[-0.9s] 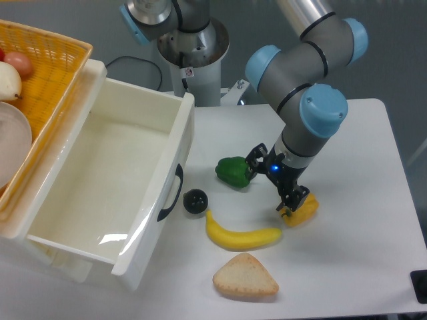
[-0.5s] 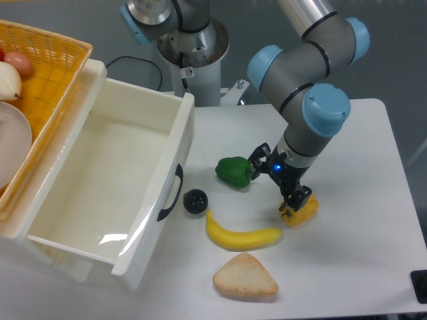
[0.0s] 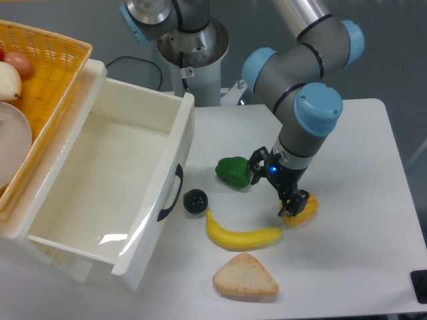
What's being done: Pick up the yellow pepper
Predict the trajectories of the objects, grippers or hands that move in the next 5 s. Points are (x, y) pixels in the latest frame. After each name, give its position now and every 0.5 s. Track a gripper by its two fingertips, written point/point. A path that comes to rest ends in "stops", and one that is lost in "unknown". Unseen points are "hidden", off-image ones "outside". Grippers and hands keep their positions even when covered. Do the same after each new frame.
yellow bell pepper: (299, 210) (299, 210) (299, 210) (299, 210) (299, 210) (299, 210) (299, 210) (299, 210) (299, 210) (297, 207) (287, 195)
gripper: (281, 212)/(256, 184) (284, 210)/(265, 180) (289, 213)/(272, 181) (290, 212)/(271, 182) (300, 210)/(284, 179) (308, 217)/(291, 186) (306, 215)/(290, 185) (306, 214)/(290, 185) (307, 219)/(291, 190) (300, 209)/(299, 206) (302, 206)/(300, 204)

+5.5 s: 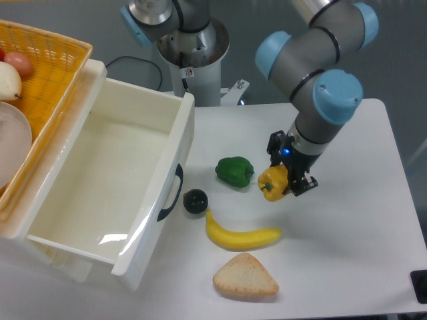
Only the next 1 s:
yellow bell pepper: (278, 182) (262, 169) (250, 165)
gripper: (281, 183)/(280, 181) (267, 170)/(266, 167) (252, 166)/(251, 163)

